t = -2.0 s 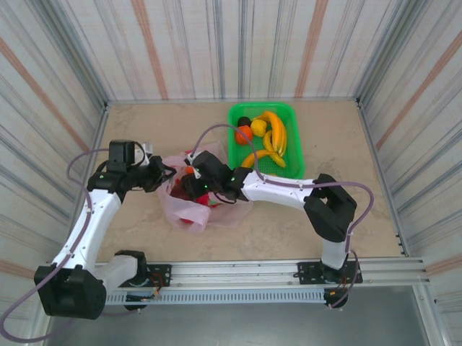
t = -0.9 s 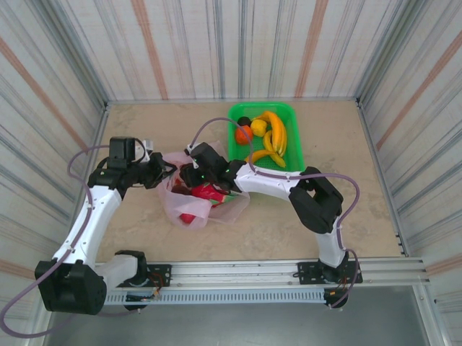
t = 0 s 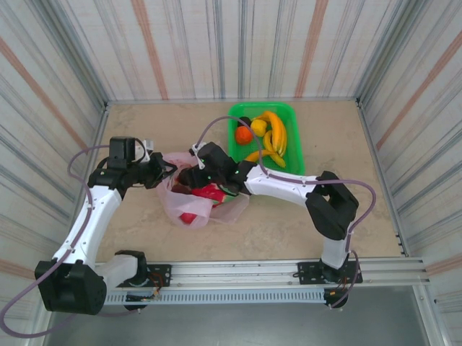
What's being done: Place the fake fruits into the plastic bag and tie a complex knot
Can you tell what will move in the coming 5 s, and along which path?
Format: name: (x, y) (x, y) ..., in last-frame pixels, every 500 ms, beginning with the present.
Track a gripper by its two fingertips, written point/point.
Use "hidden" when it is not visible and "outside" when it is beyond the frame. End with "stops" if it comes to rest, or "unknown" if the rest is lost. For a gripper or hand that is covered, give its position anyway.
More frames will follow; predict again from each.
robot's left gripper: (176, 168)/(176, 168) (176, 168)/(177, 167) (170, 167)/(180, 158) (161, 162)/(176, 153) (159, 155)/(178, 158) (209, 193)/(228, 215) (206, 198)/(224, 217) (209, 202)/(209, 202) (190, 187)/(190, 187) (200, 208)/(200, 208) (199, 219)/(199, 219)
robot's right gripper: (184, 176)/(200, 168) (209, 188)/(225, 177) (239, 187)/(256, 176) (239, 191)/(256, 178) (242, 189)/(258, 177) (247, 184)/(264, 173) (248, 183)/(265, 172) (249, 184)/(265, 172) (240, 192)/(248, 177) (228, 212)/(231, 203) (224, 212)/(228, 200)

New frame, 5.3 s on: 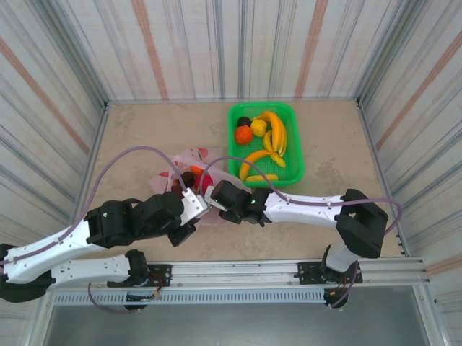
pink plastic bag: (199, 186) (199, 186) (198, 186) (203, 175) (220, 188) (229, 190) (230, 182) (227, 177) stops
red dragon fruit: (208, 185) (207, 185) (208, 185) (210, 184) (225, 208) (236, 208) (237, 199) (232, 202) stops
robot's left gripper: (197, 219)/(197, 219) (197, 219)/(197, 219) (196, 217)/(196, 217) (184, 185)/(184, 185) (177, 142)/(177, 142) (193, 151)/(193, 151) (202, 125)/(202, 125) (196, 118)/(196, 118) stops
robot's right gripper: (225, 209)/(230, 196) (230, 199)/(232, 190) (228, 189)/(228, 189) (229, 168)/(229, 168) (243, 125)/(243, 125) (274, 130)/(274, 130) (273, 131)/(274, 130) (289, 142)/(301, 127) (271, 158)/(273, 138) (257, 177)/(255, 155) (251, 155)/(251, 152)

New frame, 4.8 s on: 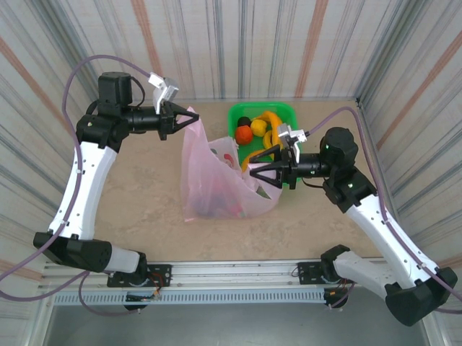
robot's left gripper: (197, 118)/(197, 118) (197, 121)/(197, 121) (198, 121)/(198, 121) (198, 122)/(198, 122) (198, 124)/(198, 124) (196, 132)/(196, 132) (197, 134)/(197, 134) (181, 117)/(184, 127) (169, 131)/(178, 146) (195, 145)/(198, 151) (197, 148)/(197, 148)
robot's right gripper: (251, 173)/(250, 161) (253, 134)/(253, 134) (272, 109)/(272, 109) (277, 122)/(290, 112) (251, 169)/(255, 154) (210, 154)/(219, 137) (193, 155)/(197, 134) (189, 142)/(189, 142) (191, 137)/(191, 136) (191, 135)/(191, 133) (189, 122)/(190, 119)

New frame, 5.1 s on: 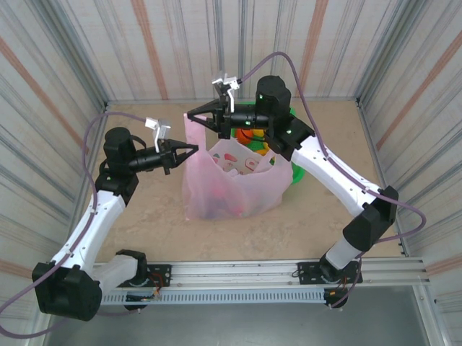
robot's left gripper: (197, 148)/(197, 148) (195, 135)/(198, 143) (203, 128)/(203, 130) (206, 144)/(206, 146) (208, 164)/(208, 164) (208, 163)/(208, 163) (206, 160)/(206, 160) (206, 160)/(206, 160) (206, 159)/(206, 160) (180, 147)/(185, 151) (207, 149)/(215, 156)
robot's right gripper: (189, 116)/(189, 116) (188, 116)/(188, 116) (189, 116)/(189, 115) (192, 110)/(192, 110) (194, 108)/(194, 108) (233, 91)/(240, 80) (285, 149)/(297, 131) (283, 162)/(290, 150) (270, 167)/(272, 160) (270, 150)/(270, 150) (266, 154)/(266, 154)

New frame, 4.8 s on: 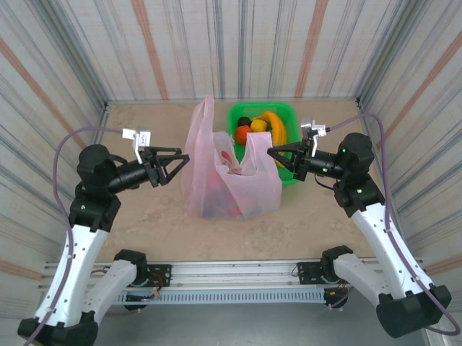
red dragon fruit: (230, 202) (234, 205) (238, 208) (238, 209) stops
robot's left gripper: (181, 151)/(188, 157) (232, 145)/(243, 147) (246, 141)/(255, 142) (255, 143)/(255, 143) (249, 138)/(249, 138) (243, 141)/(243, 141) (238, 138)/(238, 138) (235, 133)/(235, 133) (198, 114)/(204, 131) (184, 149)/(202, 160) (190, 146)/(212, 158)
robot's right gripper: (268, 151)/(268, 151) (265, 157)/(265, 157) (265, 158)/(265, 158) (264, 159)/(264, 159) (267, 169)/(271, 160) (249, 161)/(248, 138) (232, 161)/(231, 158) (231, 173)/(231, 172) (240, 169)/(240, 169) (243, 172)/(243, 172) (243, 172)/(243, 172)

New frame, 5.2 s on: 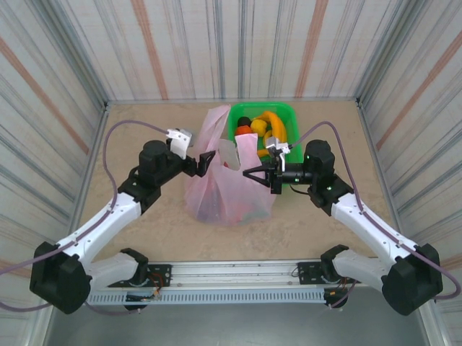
pink plastic bag: (228, 177) (228, 174) (232, 174) (236, 180) (236, 186) (236, 191) (236, 195) stops
red dragon fruit: (235, 210) (235, 210) (238, 207) (243, 206) (244, 210) (244, 213) stops
robot's left gripper: (191, 141)/(214, 153) (202, 134)/(213, 142) (198, 140)/(198, 140) (193, 157)/(193, 157) (205, 168)/(205, 168) (224, 180)/(224, 180) (228, 180)/(228, 180) (228, 180)/(228, 180) (229, 179)/(229, 179) (229, 178)/(229, 179) (210, 148)/(218, 163)
robot's right gripper: (244, 173)/(244, 173) (246, 170)/(246, 170) (262, 160)/(262, 160) (277, 159)/(277, 159) (263, 159)/(263, 159) (250, 169)/(250, 169) (247, 174)/(247, 174) (247, 180)/(248, 173) (245, 179)/(246, 170) (245, 173)/(245, 173) (244, 172)/(244, 172)

